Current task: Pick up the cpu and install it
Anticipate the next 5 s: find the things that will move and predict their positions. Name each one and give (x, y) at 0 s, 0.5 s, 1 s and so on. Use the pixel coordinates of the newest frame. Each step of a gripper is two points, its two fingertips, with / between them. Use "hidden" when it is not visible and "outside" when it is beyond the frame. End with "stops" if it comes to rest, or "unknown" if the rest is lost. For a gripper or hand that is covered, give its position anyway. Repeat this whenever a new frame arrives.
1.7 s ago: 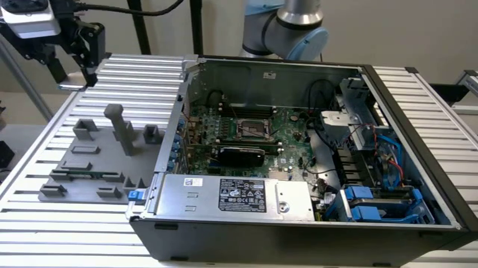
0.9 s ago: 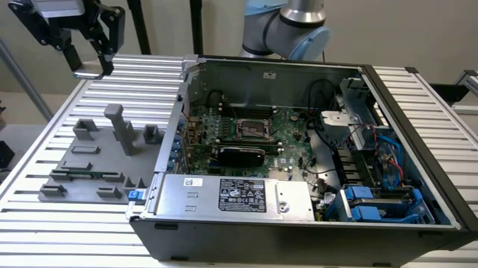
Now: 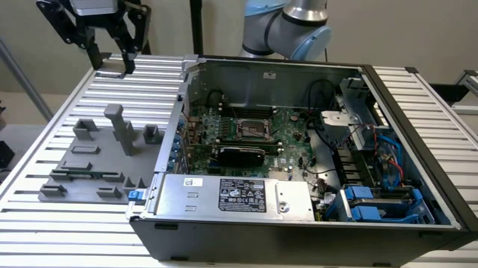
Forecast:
silver square CPU: (112, 69) (129, 69) (141, 69) (156, 70) (171, 70) (187, 71) (203, 72) (216, 74) (227, 76) (238, 77) (244, 77)
gripper: (132, 72)/(104, 69) (146, 72)/(118, 69) (161, 73)/(133, 70) (175, 73)/(147, 70) (189, 74)/(162, 71) (203, 75)/(176, 72) (217, 77)/(191, 74) (230, 79)/(205, 76) (242, 80)/(218, 78) (254, 82)/(230, 79) (262, 82)/(239, 80)

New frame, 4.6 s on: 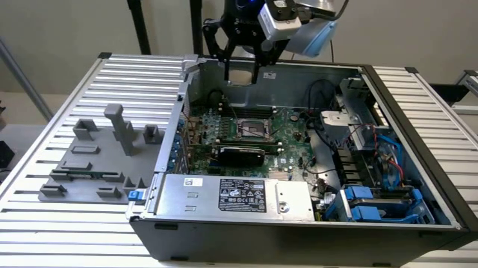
silver square CPU: (240, 77) (245, 77) (250, 77) (254, 77) (259, 77) (260, 79) stops
gripper: (256, 82)/(232, 80) (263, 82)/(240, 80) (265, 81)/(243, 79) (267, 79)/(246, 77) (269, 81)/(249, 79) (272, 84)/(252, 82) stops

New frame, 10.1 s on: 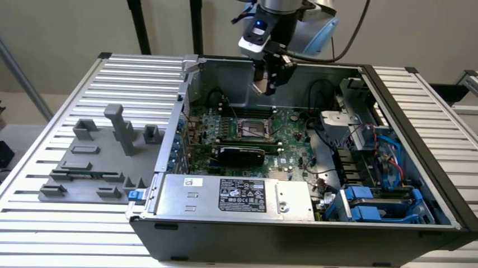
silver square CPU: (262, 86) (263, 88) (263, 89) (264, 91) (264, 93) (264, 95) (264, 98) (263, 101) (260, 105) (258, 108) (256, 112)
gripper: (269, 94)/(259, 83) (269, 95)/(260, 83) (268, 96)/(261, 84) (267, 98)/(261, 85) (267, 100)/(262, 87) (266, 102)/(263, 90) (265, 105)/(263, 93) (260, 110)/(258, 97) (256, 114)/(255, 101) (256, 117)/(255, 104) (256, 120)/(255, 107)

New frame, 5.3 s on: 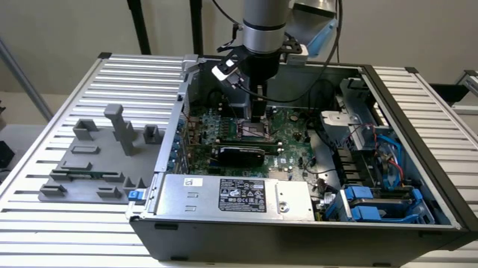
silver square CPU: (255, 114) (254, 116) (254, 118) (253, 120) (253, 121) (253, 122) (254, 123) stops
gripper: (256, 122)/(255, 109) (255, 125)/(254, 112) (255, 127)/(254, 115) (254, 130)/(254, 117) (254, 130)/(253, 118) (254, 131)/(253, 118) (254, 132)/(254, 119) stops

